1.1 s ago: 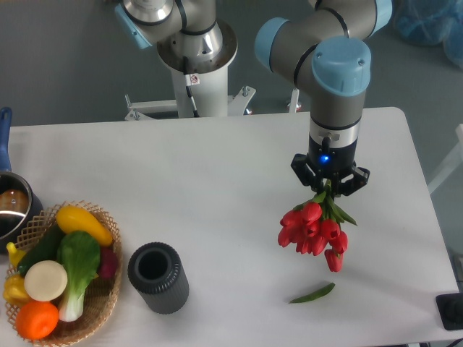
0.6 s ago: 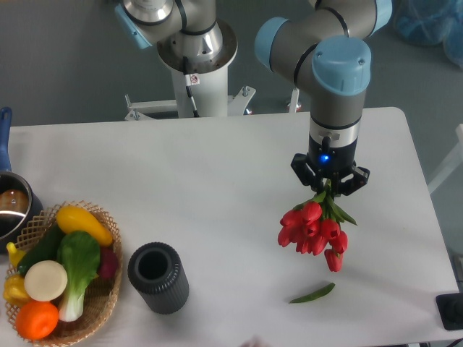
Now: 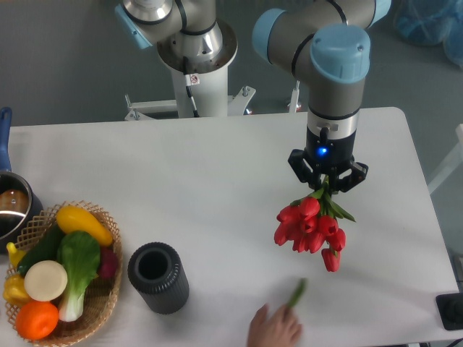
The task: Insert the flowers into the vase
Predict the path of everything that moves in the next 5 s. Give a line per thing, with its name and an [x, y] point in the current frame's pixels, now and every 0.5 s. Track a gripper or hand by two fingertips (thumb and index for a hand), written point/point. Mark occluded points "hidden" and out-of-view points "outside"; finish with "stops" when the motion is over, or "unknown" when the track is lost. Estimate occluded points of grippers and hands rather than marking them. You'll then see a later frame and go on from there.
red tulip bouquet: [314, 222] [302, 225] [278, 228] [227, 219] [177, 211] [141, 213] [136, 215] [137, 227] [134, 245] [144, 257] [155, 264]
green chili pepper: [294, 299] [94, 334] [81, 323] stops
human hand: [265, 306]/[287, 306] outside [68, 324]/[81, 315] outside outside outside outside outside outside outside outside
gripper: [324, 197]/[323, 197] [311, 204]/[310, 204] [279, 216]/[277, 215] [237, 206]/[234, 204] [182, 211]/[178, 207] [154, 230]/[149, 223] [148, 233]/[143, 226] [144, 241]/[139, 234] [140, 255]/[135, 247] [149, 266]/[145, 257] [160, 272]/[156, 264]

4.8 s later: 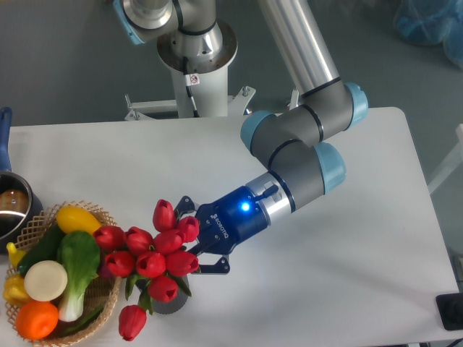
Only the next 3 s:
red tulip bouquet: [153, 261] [158, 270] [160, 264] [152, 258] [145, 263] stops
gripper: [158, 270]/[154, 261] [164, 280]/[159, 270] [168, 274]/[162, 264] [180, 277]/[156, 235] [203, 267]/[175, 226] [281, 205]/[239, 177] [374, 166]/[327, 157]

